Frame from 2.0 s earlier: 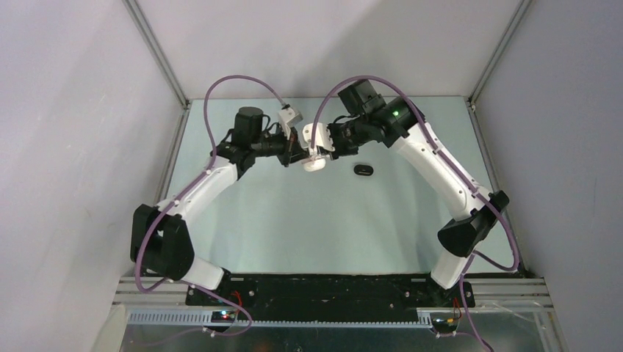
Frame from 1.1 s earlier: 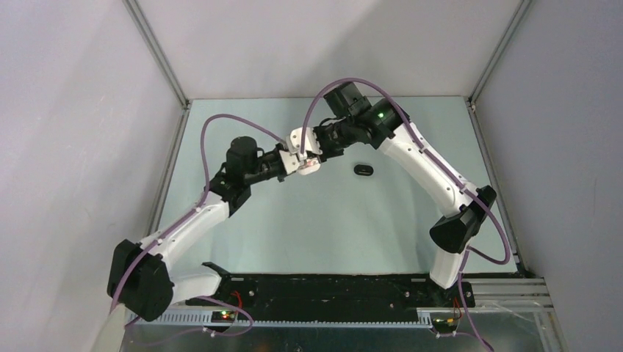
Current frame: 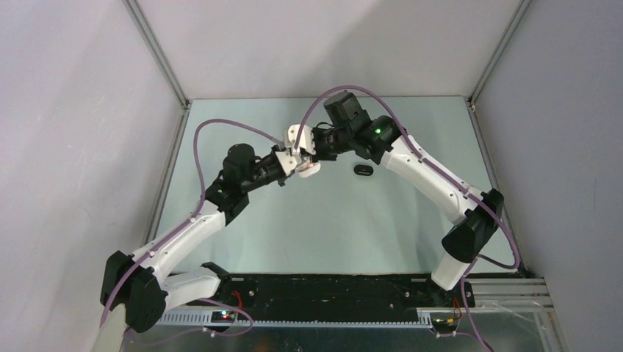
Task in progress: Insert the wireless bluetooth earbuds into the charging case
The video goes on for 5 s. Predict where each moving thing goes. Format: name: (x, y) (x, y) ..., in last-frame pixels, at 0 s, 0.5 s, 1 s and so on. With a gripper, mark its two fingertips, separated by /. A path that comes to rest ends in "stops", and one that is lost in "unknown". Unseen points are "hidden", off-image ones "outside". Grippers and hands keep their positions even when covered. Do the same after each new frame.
white charging case: (309, 167) (311, 166) (311, 167) (311, 172) (310, 171) (312, 174) (326, 195) (330, 195) (330, 195) (325, 198) (318, 202)
white earbud: hidden (314, 162) (314, 162) hidden hidden hidden (292, 187) (264, 186) (264, 186) hidden hidden
robot's left gripper: (307, 158)/(307, 158) (308, 156)/(308, 156) (310, 159)/(310, 159) (311, 162)/(311, 162) (312, 159)/(312, 159) (313, 157)/(313, 157) (312, 158)/(312, 158) (281, 155)/(287, 158) (262, 167)/(277, 170) (262, 180)/(275, 180) (262, 189)/(276, 188)
robot's right gripper: (305, 154)/(305, 154) (315, 142)/(315, 142) (331, 164)/(330, 159) (316, 168)/(314, 161) (312, 171)/(309, 163) (311, 173)/(309, 168) (313, 171)/(313, 171) (340, 163)/(341, 159) (342, 190)/(343, 180) (337, 199)/(331, 185) (326, 208)/(319, 194)

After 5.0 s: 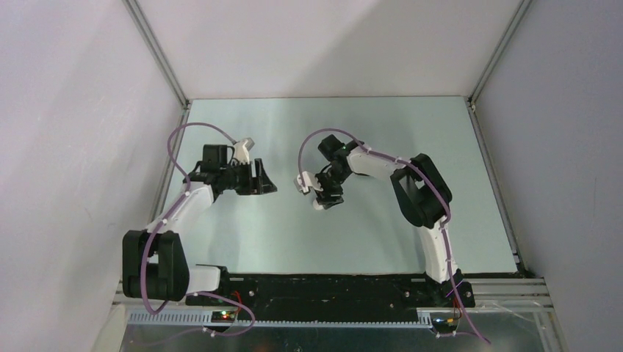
white charging case: (318, 202) (313, 204) (313, 204) (308, 207) (310, 203) hidden (324, 160) (324, 160) (322, 161) (317, 164) (316, 157)
robot's left gripper: (262, 189)/(276, 188) (269, 186)/(281, 186) (276, 179)/(286, 179) (269, 177)/(280, 176) (270, 188)/(281, 186) (286, 179)/(296, 178) (278, 165)/(288, 163) (271, 155)/(282, 154) (268, 157)/(279, 156) (268, 156)/(279, 155) (282, 154)/(290, 154)
robot's right gripper: (326, 208)/(319, 194) (326, 199)/(324, 195) (321, 203)/(315, 188) (313, 212)/(303, 198) (312, 208)/(307, 198) (314, 186)/(314, 180) (328, 164)/(332, 156) (328, 156)/(339, 149) (322, 160)/(334, 153) (317, 169)/(324, 164) (328, 171)/(333, 163)

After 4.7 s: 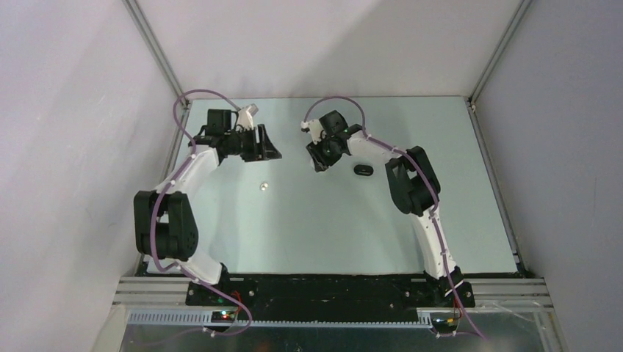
white charging case: (317, 165) (315, 148) (313, 131) (308, 127) (302, 129) (299, 129) (298, 127) stops
robot's left gripper: (270, 157)/(281, 156) (294, 140)/(301, 145) (306, 129)/(310, 132) (308, 125)/(311, 127) (301, 126)/(302, 130) (300, 127)/(301, 132) (300, 126)/(302, 135) (299, 130)/(301, 134) stops
robot's right gripper: (318, 169)/(325, 164) (317, 141)/(322, 131) (309, 136)/(314, 125) (307, 134)/(312, 122) (317, 135)/(320, 121) (303, 143)/(303, 135) (301, 137)/(301, 135) (303, 135)/(303, 131) (302, 136)/(302, 133) (303, 132)/(305, 126) (308, 119)/(310, 114)

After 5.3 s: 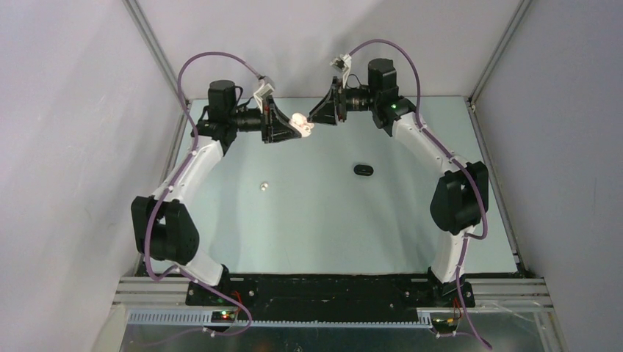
white charging case: (302, 124) (301, 125) (302, 125) (308, 135) (324, 149) (334, 157) (336, 161) (338, 164) stops
robot's left gripper: (301, 130)/(302, 134) (300, 130)/(301, 134) (300, 130)/(301, 134) (292, 136)/(296, 142) (271, 158)/(277, 162) (265, 177)/(269, 179) (259, 183)/(264, 184) (261, 183)/(264, 184) (264, 185)/(267, 186) (267, 188)/(271, 189) (266, 180)/(272, 182)
robot's right gripper: (308, 119)/(309, 115) (308, 122)/(309, 118) (306, 124)/(307, 124) (318, 130)/(318, 130) (337, 147)/(337, 147) (341, 151)/(341, 151) (344, 155)/(344, 155) (345, 156)/(345, 156) stops

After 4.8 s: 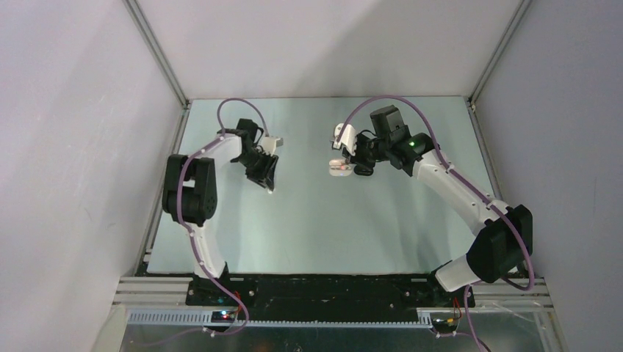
white charging case: (341, 167) (341, 167) (341, 167) (341, 167) (341, 167) (341, 167) (341, 168) (341, 168) (326, 163) (311, 159) (303, 162)
white earbud: (270, 191) (274, 193) (276, 196) (276, 196) (276, 196) (275, 193) (276, 182) (276, 171) hidden hidden hidden
robot's left gripper: (267, 187)/(273, 188) (266, 181)/(271, 182) (280, 191)/(283, 192) (278, 196)/(281, 197) (277, 195)/(281, 196) (274, 190)/(278, 192) (273, 189)/(273, 189) (276, 169)/(276, 169) (291, 148)/(291, 148) (298, 153)/(298, 153) (301, 158)/(301, 158)
robot's right gripper: (347, 160)/(347, 160) (347, 160)/(347, 160) (347, 160)/(347, 160) (347, 160)/(347, 160) (347, 160)/(347, 160) (347, 160)/(347, 160) (346, 161)/(346, 161) (346, 161)/(346, 161) (337, 158)/(337, 158) (318, 148)/(318, 148) (312, 151)/(312, 151)

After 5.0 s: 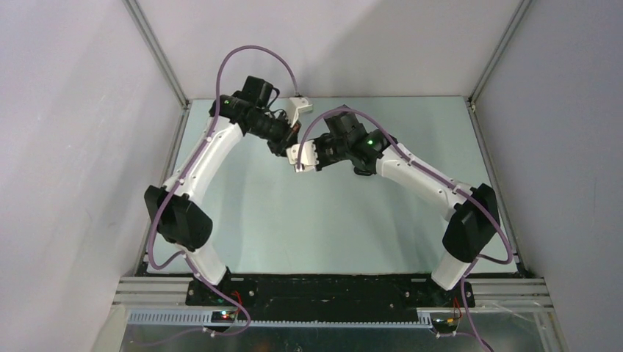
white charging case: (303, 162) (303, 159) (305, 159) (306, 159) (308, 159) (308, 159) (309, 159) (317, 158) (321, 158) (318, 158) (306, 159)
white earbud: hidden hidden hidden hidden hidden hidden hidden (273, 182) (273, 188) (278, 160) hidden
robot's left gripper: (301, 157)/(301, 157) (301, 157)/(301, 157) (300, 158)/(300, 158) (300, 157)/(300, 157) (302, 156)/(302, 157) (302, 156)/(302, 156) (297, 155)/(297, 155) (276, 168)/(276, 168) (270, 190)/(270, 190) (274, 170)/(274, 170) (291, 145)/(291, 145)
robot's right gripper: (312, 151)/(312, 151) (310, 149)/(310, 149) (310, 149)/(310, 149) (311, 149)/(311, 149) (312, 149)/(312, 149) (311, 149)/(311, 149) (311, 148)/(311, 148) (322, 147)/(322, 147) (327, 148)/(327, 148) (326, 148)/(326, 148) (315, 143)/(315, 143)

